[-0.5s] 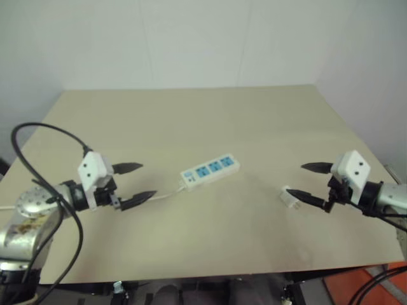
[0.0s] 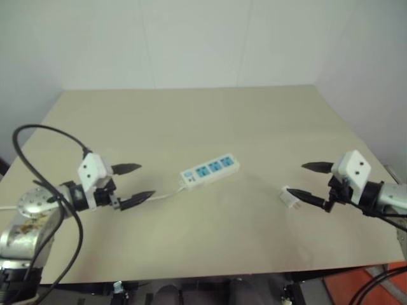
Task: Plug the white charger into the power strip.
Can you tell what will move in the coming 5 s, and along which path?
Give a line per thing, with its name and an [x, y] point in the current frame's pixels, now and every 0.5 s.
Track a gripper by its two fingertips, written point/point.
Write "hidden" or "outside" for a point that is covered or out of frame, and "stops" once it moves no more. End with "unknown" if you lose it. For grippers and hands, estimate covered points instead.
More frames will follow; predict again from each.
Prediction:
white power strip with blue sockets: [210, 172] [210, 172] [210, 172] [211, 174] [207, 188] [211, 212] [220, 217] [221, 215] [221, 215] [219, 213] [218, 213]
white charger: [290, 198] [290, 198] [290, 198] [290, 198] [290, 198] [290, 198] [295, 200] [295, 200] [295, 200] [291, 198] [240, 168]
left gripper: [142, 166]/[156, 191] [161, 164]/[175, 187] [181, 163]/[193, 183] [192, 168]/[203, 188] [187, 181]/[196, 202] [189, 200]/[194, 224] [198, 203]/[202, 229] stops
right gripper: [301, 166]/[286, 189] [299, 164]/[283, 187] [296, 161]/[280, 185] [294, 162]/[278, 186] [293, 163]/[277, 186] [283, 152]/[265, 172] [270, 166]/[266, 172] [282, 187]/[277, 194] [290, 191]/[274, 201] [289, 192]/[277, 198] [237, 161]/[230, 166]

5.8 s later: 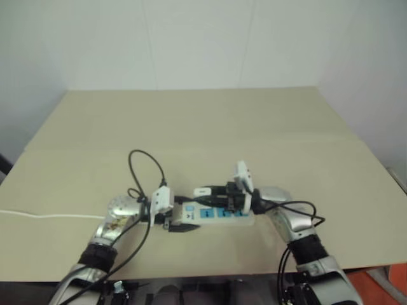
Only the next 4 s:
white charger: [203, 196] [203, 195] [204, 197] [206, 202] stops
left gripper: [196, 201]/[200, 226] [196, 201]/[200, 226] [196, 201]/[200, 226] [196, 202]/[200, 227] [196, 204]/[200, 229] [193, 205]/[197, 231] [185, 204]/[188, 232] [170, 200]/[172, 229] [150, 194]/[155, 223]
right gripper: [197, 189]/[193, 200] [198, 188]/[193, 199] [199, 190]/[194, 201] [200, 195]/[196, 206] [201, 197]/[197, 209] [205, 197]/[203, 216] [224, 196]/[222, 219] [253, 191]/[250, 213] [284, 184]/[278, 207]

